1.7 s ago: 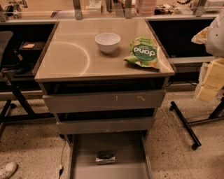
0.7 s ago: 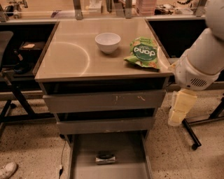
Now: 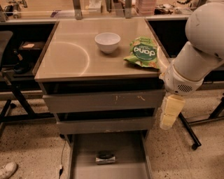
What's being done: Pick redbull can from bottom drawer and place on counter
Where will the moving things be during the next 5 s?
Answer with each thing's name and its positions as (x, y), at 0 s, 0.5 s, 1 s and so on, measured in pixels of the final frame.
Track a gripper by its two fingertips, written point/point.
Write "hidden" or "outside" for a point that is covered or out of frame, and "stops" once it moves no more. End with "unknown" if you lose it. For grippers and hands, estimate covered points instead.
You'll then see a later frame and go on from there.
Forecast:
robot gripper with yellow fingers: (164, 127)/(160, 77) (154, 141)/(151, 93) (148, 149)/(146, 104) (142, 154)/(143, 113) (137, 160)/(140, 121) (129, 160)/(129, 124) (126, 161)/(126, 126) (125, 164)/(125, 128) (120, 167)/(120, 135) (116, 170)/(117, 140) (115, 172)/(117, 144)

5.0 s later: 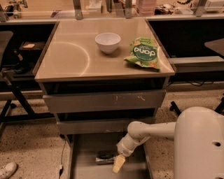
robot gripper with yellow fingers: (115, 172)/(117, 144) (112, 172)/(113, 144) (110, 172)/(110, 144) (107, 171)/(107, 144) (105, 171)/(107, 144) (105, 171)/(107, 144) (106, 171)/(108, 145) (107, 172)/(109, 146) (106, 169)/(108, 149) (105, 164)/(107, 152) (107, 161)/(108, 151)

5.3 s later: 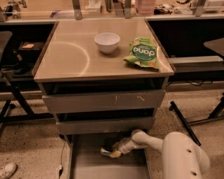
silver redbull can: (110, 152) (113, 150) (114, 152) (115, 153) (116, 154) (118, 154) (120, 150) (120, 146) (117, 139) (115, 132) (115, 130)
robot gripper with yellow fingers: (110, 156)/(112, 147) (113, 154)/(116, 145) (114, 156)/(117, 147) (115, 158)/(118, 148) (117, 159)/(119, 149) (118, 159)/(121, 148) (119, 154)/(122, 144) (119, 151)/(122, 140) (117, 144)/(120, 132) (115, 138)/(118, 125) (115, 136)/(118, 123)

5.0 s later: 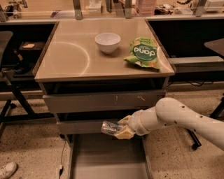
silver redbull can: (115, 130) (109, 118) (100, 103) (93, 92) (90, 86) (79, 73) (69, 59) (65, 56) (63, 53) (62, 55) (60, 57)
robot gripper with yellow fingers: (115, 136)/(118, 123) (108, 124)/(111, 110) (100, 110)/(103, 95) (94, 99)/(96, 83) (90, 94)/(92, 78) (80, 80)/(82, 65) (69, 67)/(72, 52) (65, 63)/(68, 49) (63, 59)/(66, 47) (62, 61)/(65, 48) (61, 63)/(63, 51)

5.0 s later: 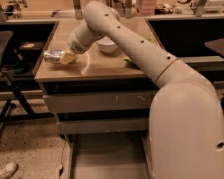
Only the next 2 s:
silver redbull can: (60, 57) (61, 57) (62, 58) (63, 59) (64, 59)
robot gripper with yellow fingers: (61, 63)/(63, 51) (61, 63)/(64, 51) (61, 64)/(64, 50) (61, 67)/(66, 46) (63, 73)/(69, 38)

